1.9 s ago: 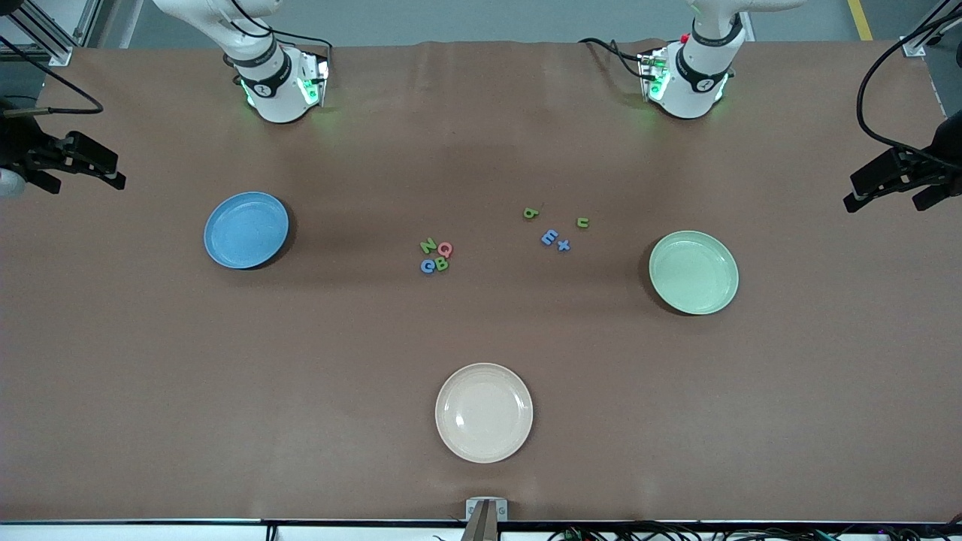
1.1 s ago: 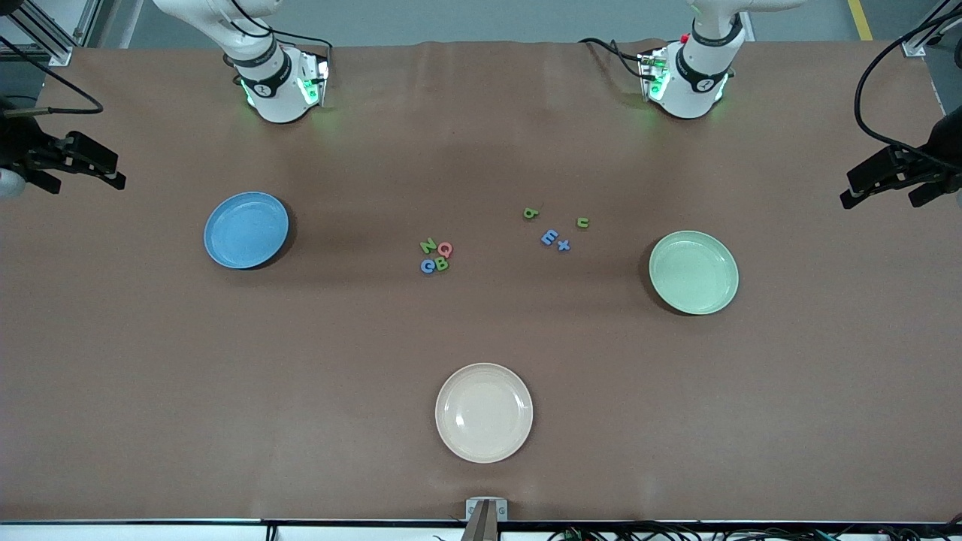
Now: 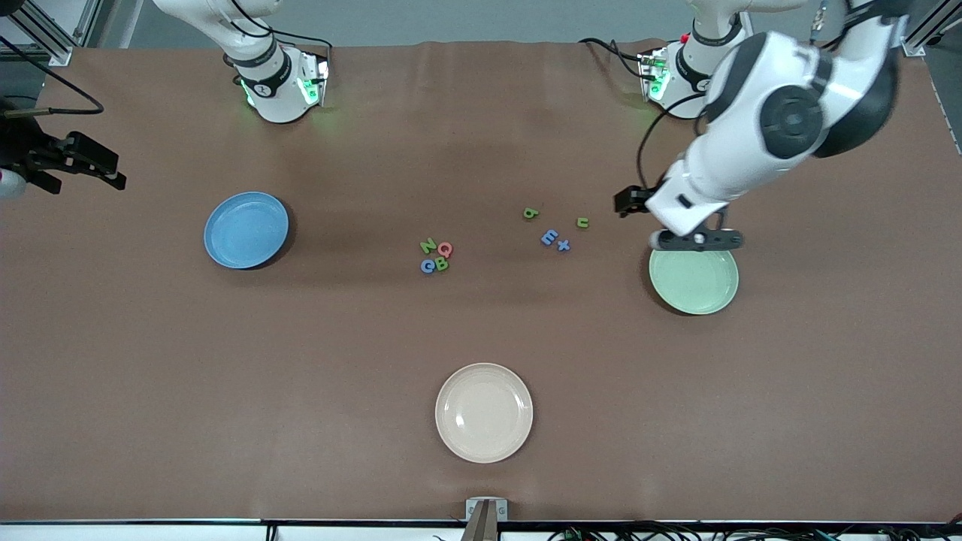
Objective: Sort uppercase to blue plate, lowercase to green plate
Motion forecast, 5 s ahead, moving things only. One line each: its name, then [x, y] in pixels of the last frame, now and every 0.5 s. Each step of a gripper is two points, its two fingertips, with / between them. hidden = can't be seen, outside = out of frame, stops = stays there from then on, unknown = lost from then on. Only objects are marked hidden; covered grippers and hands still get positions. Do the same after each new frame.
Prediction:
robot's left gripper: [623, 213]/[672, 213] [576, 220]/[619, 217] [563, 228]/[602, 226] [560, 229]/[595, 229] [562, 222]/[595, 222] [566, 223]/[592, 223] [569, 223]/[589, 223] [573, 224]/[585, 224] [576, 228]/[586, 228] [604, 236]/[615, 235] [657, 254]/[669, 255]
robot's right gripper: [63, 189]/[122, 184] [81, 210]/[138, 206] [151, 250]/[201, 243] [289, 261]/[332, 243] [348, 261]/[384, 244] [394, 252]/[424, 238] [407, 249]/[436, 236] [410, 253]/[437, 240] [418, 252]/[431, 246] [398, 254]/[410, 249] [305, 245]/[318, 237]

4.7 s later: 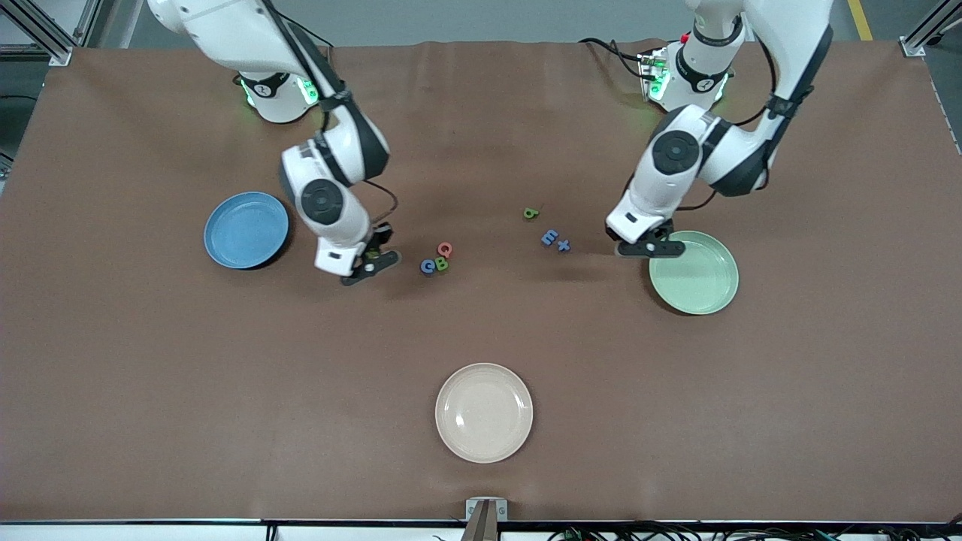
robot's left gripper: [623, 244]/[635, 244] [677, 257]/[689, 258] [680, 252]/[691, 253] [671, 250]/[701, 253] [615, 243]/[655, 245] [542, 215]/[581, 216] [515, 197]/[552, 198] [515, 211]/[548, 210] [513, 215]/[540, 214] stops
robot's right gripper: [366, 254]/[379, 248] [270, 231]/[282, 223] [225, 211]/[238, 205] [212, 215]/[244, 199] [185, 210]/[224, 193] [142, 210]/[193, 202] [94, 224]/[152, 222] [76, 237]/[135, 239] [81, 241]/[138, 242] [178, 238]/[230, 244] [336, 228]/[380, 236]

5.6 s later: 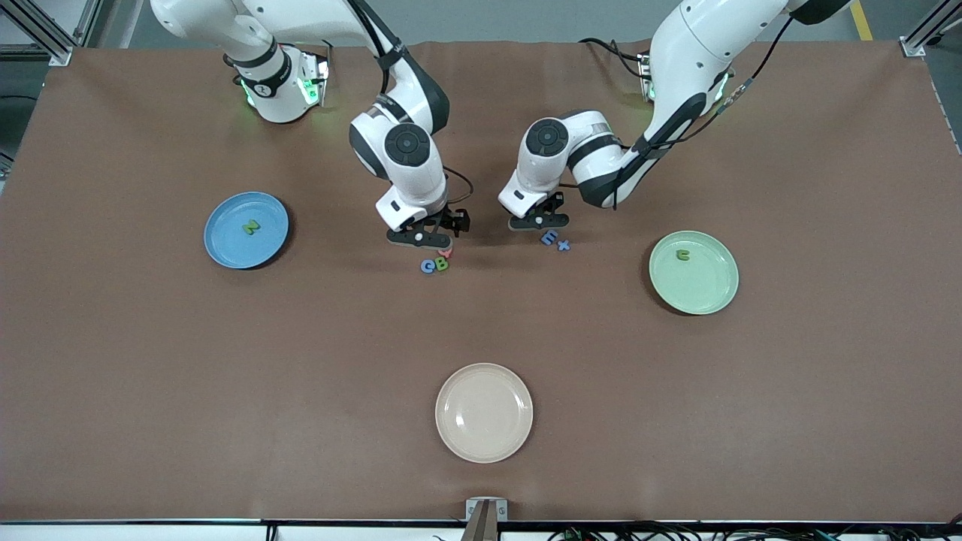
red letter Q: [445, 249] [445, 249] hidden hidden hidden hidden hidden [248, 210] [266, 215] [273, 218] [275, 219]
robot's left gripper: [520, 215]/[535, 215] [526, 222]/[542, 221] [562, 239]/[579, 238] [627, 259]/[645, 257] [680, 267]/[698, 267] [708, 270]/[725, 271] [702, 270]/[719, 271] [701, 268]/[717, 269] [699, 266]/[718, 268] [662, 264]/[702, 263] [583, 242]/[622, 236]
robot's right gripper: [419, 229]/[457, 233] [426, 235]/[462, 239] [432, 244]/[464, 247] [437, 246]/[461, 249] [444, 247]/[457, 249] [407, 246]/[422, 247] [299, 232]/[316, 229] [244, 205]/[259, 202] [226, 208]/[251, 203] [202, 213]/[246, 206] [170, 251]/[217, 247]

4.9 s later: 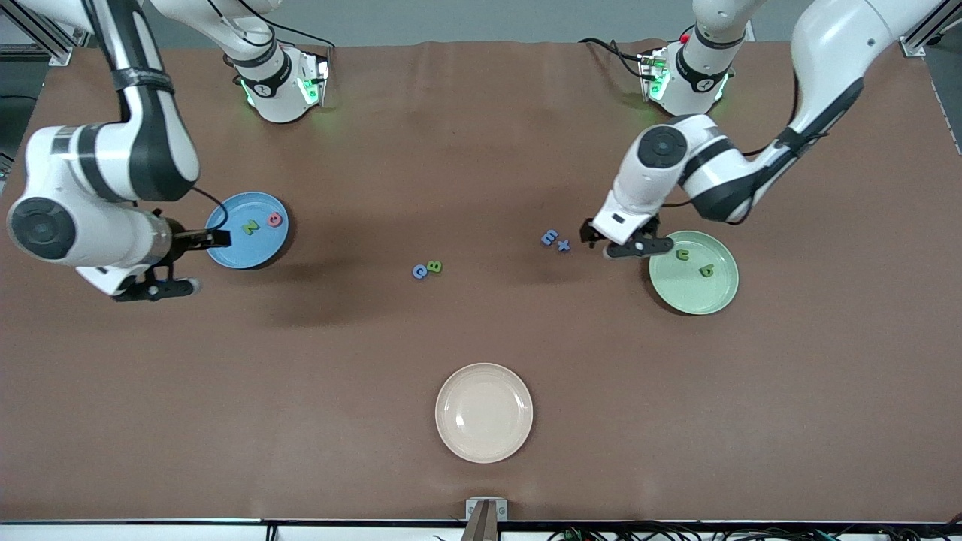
robot's left gripper: [592, 245]/[631, 240] [552, 235]/[582, 214] [543, 240]/[565, 212] [536, 243]/[557, 216] [537, 248]/[557, 223] [540, 250]/[558, 227] [541, 249]/[555, 231] [542, 247]/[551, 236] [550, 249]/[560, 238] [602, 253]/[616, 244] [651, 264]/[668, 261]
robot's right gripper: [177, 246]/[225, 242] [187, 263]/[232, 276] [285, 281]/[319, 305] [355, 274]/[385, 299] [398, 262]/[424, 287] [402, 259]/[427, 283] [406, 265]/[426, 284] [413, 270]/[426, 283] [411, 270]/[420, 279] [358, 270]/[369, 278] [271, 246]/[285, 251]

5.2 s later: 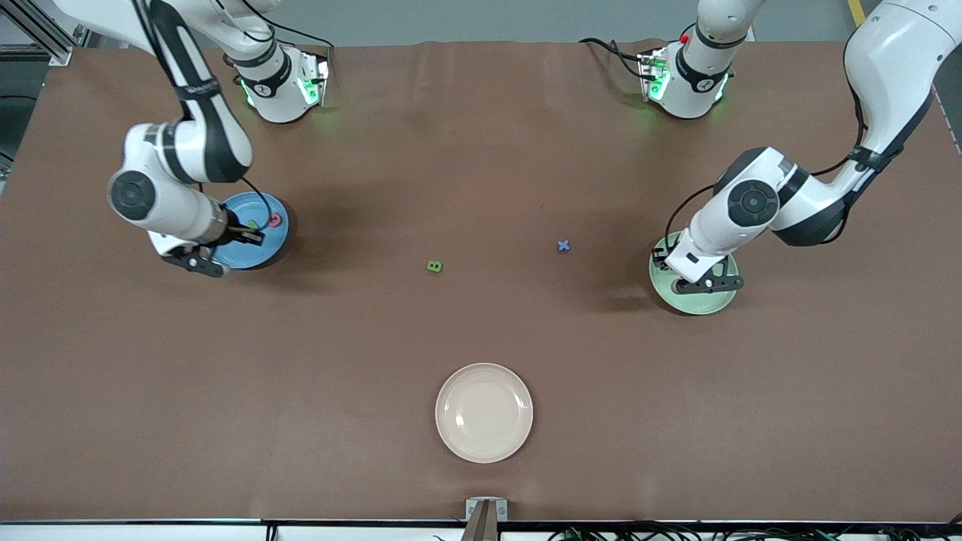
robot's left gripper: [663, 267]/[681, 266] [673, 280]/[690, 281] [665, 280]/[697, 282] [617, 263]/[657, 265] [554, 241]/[592, 239] [544, 239]/[580, 234] [547, 245]/[577, 241] [549, 246]/[573, 242] [553, 248]/[573, 245] [558, 248]/[569, 247] [574, 257]/[585, 255]
robot's right gripper: [246, 237]/[259, 241] [234, 215]/[250, 220] [221, 217]/[256, 228] [267, 221]/[303, 236] [313, 235]/[351, 247] [366, 257]/[404, 265] [402, 267]/[439, 274] [412, 265]/[448, 273] [417, 266]/[445, 272] stops

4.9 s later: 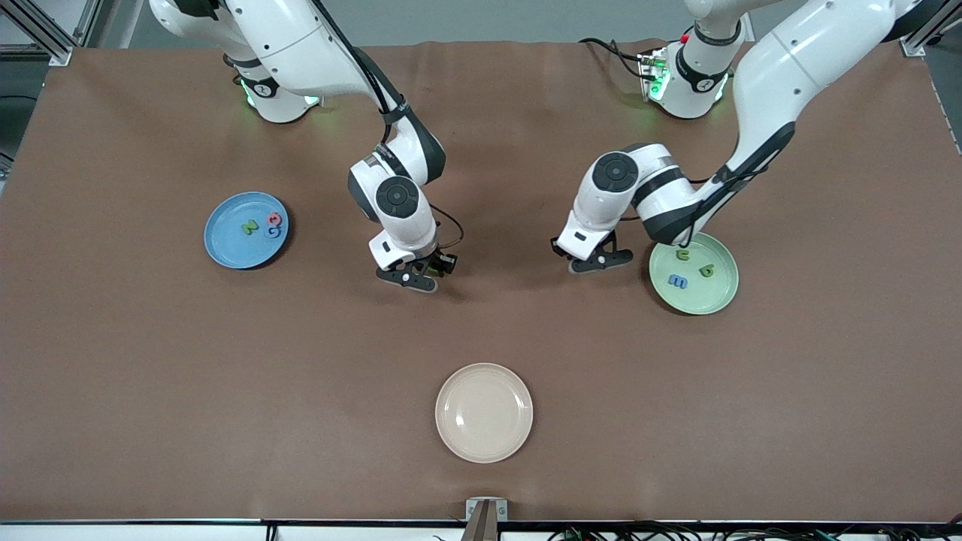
robot's left gripper: [569, 256]/[580, 254] [623, 260]/[635, 259] [680, 253]/[692, 253] [703, 249]/[714, 249] [700, 252]/[711, 252] [699, 254]/[714, 254] [692, 256]/[727, 257] [692, 260]/[731, 260] [688, 261]/[727, 261] [689, 250]/[727, 255] [701, 238]/[742, 244]
robot's right gripper: [421, 268]/[442, 273] [426, 269]/[439, 272] [374, 279]/[388, 281] [290, 261]/[305, 260] [249, 226]/[262, 225] [231, 222]/[263, 219] [190, 229]/[231, 224] [126, 233]/[176, 228] [80, 244]/[134, 241] [60, 253]/[119, 249] [52, 222]/[113, 216]

